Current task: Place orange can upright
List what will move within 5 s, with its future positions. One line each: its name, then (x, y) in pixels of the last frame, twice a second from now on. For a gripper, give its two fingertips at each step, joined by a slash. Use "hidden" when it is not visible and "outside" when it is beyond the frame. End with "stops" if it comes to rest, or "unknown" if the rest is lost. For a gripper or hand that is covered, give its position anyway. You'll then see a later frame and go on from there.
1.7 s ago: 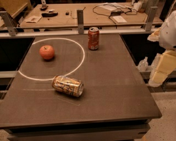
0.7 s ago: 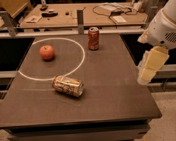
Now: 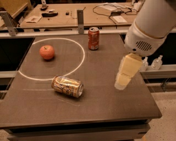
robot gripper: (119, 88)/(125, 45) (107, 88)/(114, 46) (99, 90)/(107, 47) (90, 94)/(99, 49) (74, 99)/(84, 53) (65, 100)/(76, 55) (57, 105)/(69, 59) (53, 110)/(65, 65) (54, 114)/(66, 72) (60, 107)/(72, 73) (66, 98)/(74, 75)

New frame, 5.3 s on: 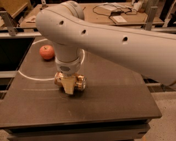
orange LaCroix can: (70, 81) (80, 69) (92, 59) (95, 61) (96, 62) (94, 62) (92, 65) (91, 74) (91, 80) (92, 85) (93, 86)
robot gripper: (70, 93)/(73, 78) (78, 82)/(82, 67) (89, 71)/(92, 58) (91, 73)/(93, 58) (90, 75)/(93, 58) (88, 75)/(91, 57) (86, 78)/(89, 60) (85, 86)/(87, 69) (85, 92)/(87, 75) (85, 96)/(87, 79) (85, 96)/(88, 80)

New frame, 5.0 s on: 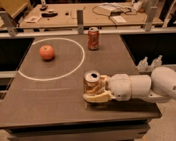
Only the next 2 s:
robot gripper: (85, 96)/(88, 80) (85, 96)/(89, 80) (88, 99)/(92, 77) (92, 105)/(96, 73) (96, 110)/(100, 69)

